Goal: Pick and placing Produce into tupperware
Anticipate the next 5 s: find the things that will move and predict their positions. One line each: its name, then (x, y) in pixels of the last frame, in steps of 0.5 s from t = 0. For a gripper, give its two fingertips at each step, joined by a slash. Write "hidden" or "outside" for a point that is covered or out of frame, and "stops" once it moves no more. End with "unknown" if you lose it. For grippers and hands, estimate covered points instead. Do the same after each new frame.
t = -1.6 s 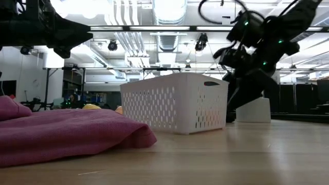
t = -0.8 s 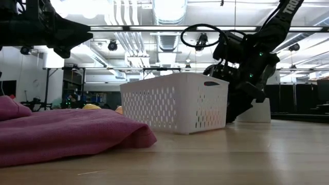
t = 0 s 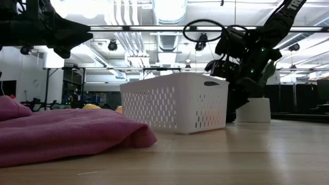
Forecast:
small red fruit: hidden hidden (211, 55) (207, 68) (205, 77) (207, 102) (209, 116) stops
robot's right gripper: (219, 118)/(218, 118) (215, 72)/(214, 73) (213, 52)/(212, 53) (203, 69)/(202, 70) (207, 73)/(204, 76) (189, 62)/(184, 68) (172, 50)/(173, 55) (169, 74)/(170, 76) (168, 90)/(169, 91) (170, 99)/(171, 99) (172, 108)/(173, 109)

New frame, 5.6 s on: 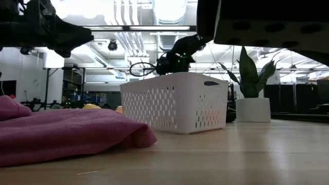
yellow toy food wedge: hidden hidden hidden hidden (176, 60) (169, 72) hidden hidden hidden hidden hidden
robot's right gripper: (173, 112)/(174, 113) (175, 115)/(176, 115) (174, 108)/(175, 109) (174, 80)/(174, 82) (182, 50)/(181, 56) (174, 73)/(173, 77) (167, 89)/(167, 91) (168, 94)/(167, 95) (159, 71)/(159, 75) (188, 26)/(185, 31) (217, 26)/(215, 28)

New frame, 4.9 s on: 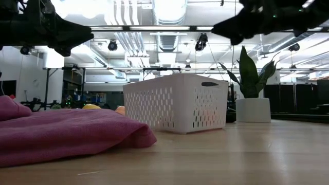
robot's left gripper: (93, 37)/(92, 33) (94, 37)/(92, 33) (97, 31)/(96, 26) (113, 33)/(120, 30) (122, 45)/(134, 51) (132, 66)/(132, 69) (124, 92)/(120, 96) (126, 98)/(121, 102) (125, 101)/(121, 104) (127, 107)/(122, 110) (126, 115)/(121, 118)
robot's right gripper: (212, 28)/(210, 30) (242, 26)/(242, 26) (239, 25)/(237, 27) (236, 29)/(230, 37) (237, 30)/(229, 38) (238, 33)/(230, 40) (238, 33)/(230, 40) (240, 39)/(232, 45) (240, 38)/(232, 45) (241, 41)/(233, 48) (242, 43)/(233, 50)

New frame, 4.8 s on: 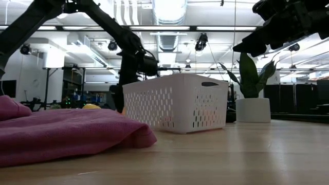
orange toy peach: (122, 113) (122, 113) (122, 113) (125, 107) (133, 90) (140, 74) (162, 61) hidden hidden hidden hidden
robot's left gripper: (127, 111)/(121, 114) (126, 117)/(120, 119) (125, 117)/(120, 119) (124, 116)/(120, 118) (127, 106)/(123, 108) (147, 77)/(143, 78) (173, 59)/(169, 59) (179, 83)/(174, 84) (178, 88)/(172, 90) (177, 87)/(169, 93) (141, 81)/(134, 84)

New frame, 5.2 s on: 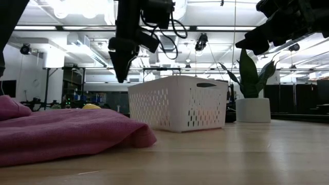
yellow toy pineapple: (94, 112) (94, 112) (94, 112) (94, 112) (92, 111) (87, 108) (99, 95) (134, 76) hidden hidden hidden
robot's left gripper: (127, 79)/(123, 82) (99, 90)/(102, 95) (91, 105)/(93, 112) (88, 116)/(90, 123) (94, 118)/(95, 123) (92, 118)/(91, 121) (97, 102)/(95, 104) (144, 74)/(144, 72) (163, 80)/(163, 77) (173, 84)/(174, 82) (176, 90)/(178, 88)

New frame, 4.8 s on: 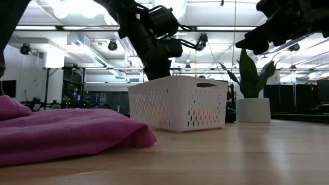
robot's left gripper: (175, 91)/(176, 89) (178, 88)/(180, 85) (129, 82)/(132, 84) (97, 89)/(95, 94) (73, 82)/(69, 86) (73, 91)/(62, 97) (80, 102)/(61, 109) (82, 110)/(60, 115) (78, 120)/(55, 125) (74, 122)/(59, 124) (71, 122)/(64, 124)

